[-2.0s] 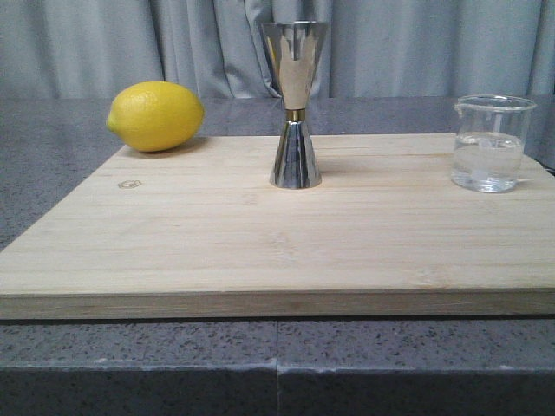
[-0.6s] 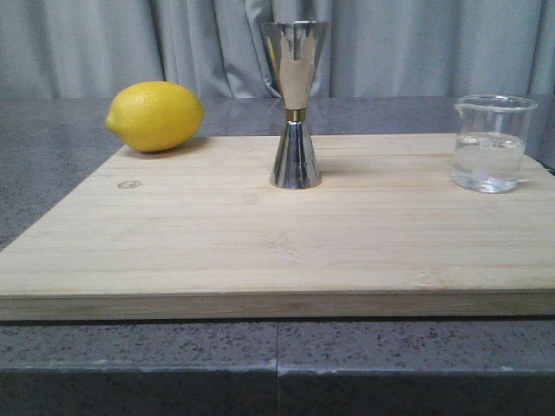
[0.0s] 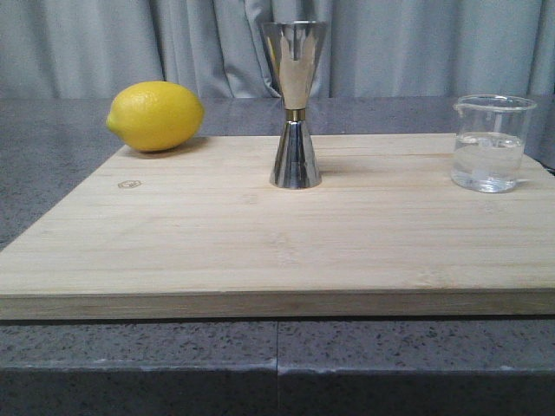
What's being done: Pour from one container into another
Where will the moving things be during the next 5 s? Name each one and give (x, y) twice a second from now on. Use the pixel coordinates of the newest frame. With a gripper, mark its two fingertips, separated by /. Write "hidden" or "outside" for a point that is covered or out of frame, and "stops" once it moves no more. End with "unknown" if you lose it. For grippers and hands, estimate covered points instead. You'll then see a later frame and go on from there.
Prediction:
robot's left gripper: outside outside outside outside outside outside (92, 9)/outside (224, 84)/(247, 94) (295, 112)/(321, 125) (305, 118)/(320, 125) (314, 116)/(322, 120)

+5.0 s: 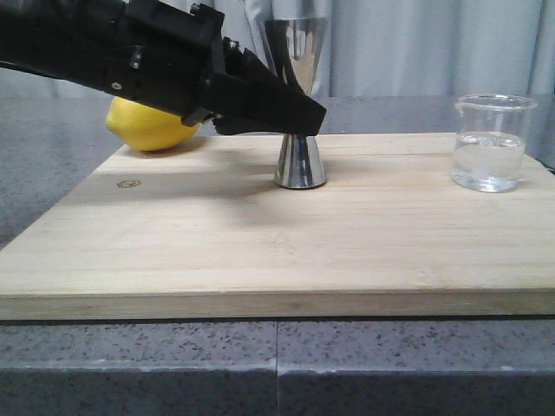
steel double-cone jigger: (297, 102) (302, 83) (301, 80) stops
small glass beaker: (492, 143) (492, 143) (492, 143) (492, 143) (492, 143) (492, 143) (492, 143) (492, 143) (492, 143) (492, 141) (487, 123)
robot's left gripper: (314, 116)/(322, 120) (320, 90)/(328, 94) (318, 89)/(325, 92) stops
robot's right gripper: outside outside outside outside (519, 143)/outside (503, 138)/outside (471, 138)/outside (439, 154)/(520, 146) (438, 155)/(508, 147) (450, 146)/(496, 141) (453, 133)/(499, 128)

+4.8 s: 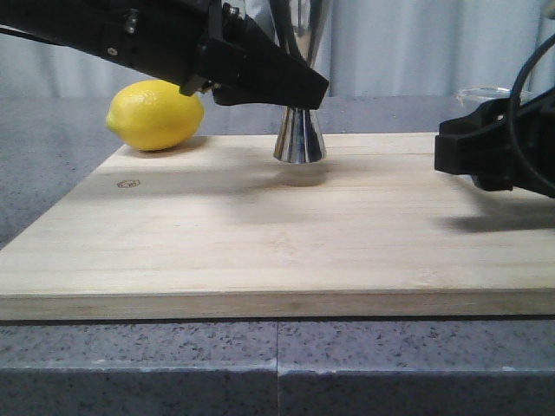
small glass beaker: (493, 137) (480, 102) (415, 49) (386, 11) hidden hidden hidden hidden hidden hidden hidden
robot's right gripper: (450, 141)/(497, 136) (440, 107)/(486, 102) (374, 66)/(416, 57) (351, 12)/outside outside outside outside outside outside outside outside

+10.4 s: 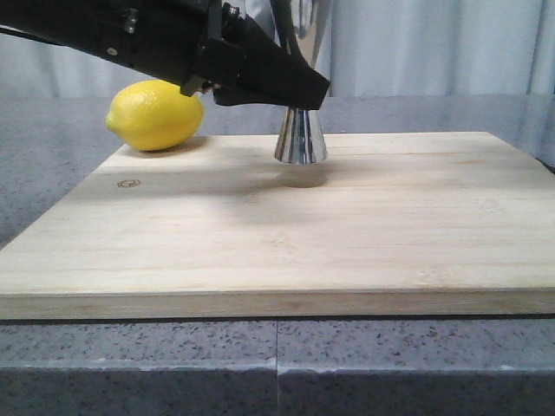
steel double-cone jigger: (300, 80) (300, 80) (300, 80) (300, 80) (300, 80) (300, 80) (295, 79) (297, 83) (302, 89) (302, 94) (302, 98)
small glass beaker: hidden hidden hidden (488, 119) (479, 131) stops
robot's left gripper: (317, 88)/(324, 92) (317, 88)/(324, 92) (317, 88)/(324, 92) (317, 88)/(324, 92) (317, 88)/(324, 92) (317, 88)/(324, 92) (305, 93)/(313, 97) (312, 86)/(320, 89) (316, 98)/(324, 102) (317, 102)/(324, 107) (318, 110)/(325, 115)
robot's right gripper: outside (503, 73)/(549, 70) (487, 98)/(534, 97) (449, 131)/(493, 129) (439, 135)/(486, 131) (432, 131)/(501, 127) (480, 93)/(553, 85) (517, 74)/outside stops

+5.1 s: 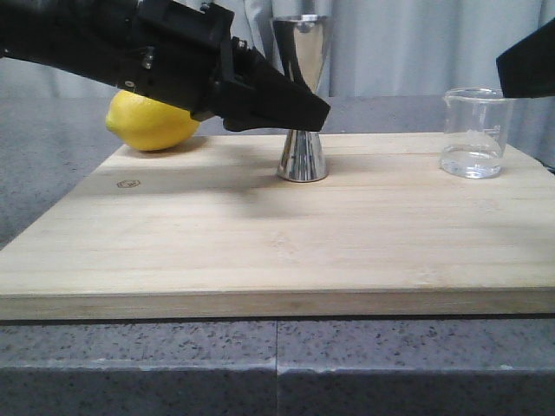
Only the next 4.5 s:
robot's left gripper: (318, 110)/(325, 115) (318, 108)/(328, 115) (311, 104)/(339, 117) (264, 86)/(292, 96) outside outside stops
robot's right gripper: (518, 76)/outside (517, 67)/outside (518, 68)/outside (530, 71)/outside outside outside stops

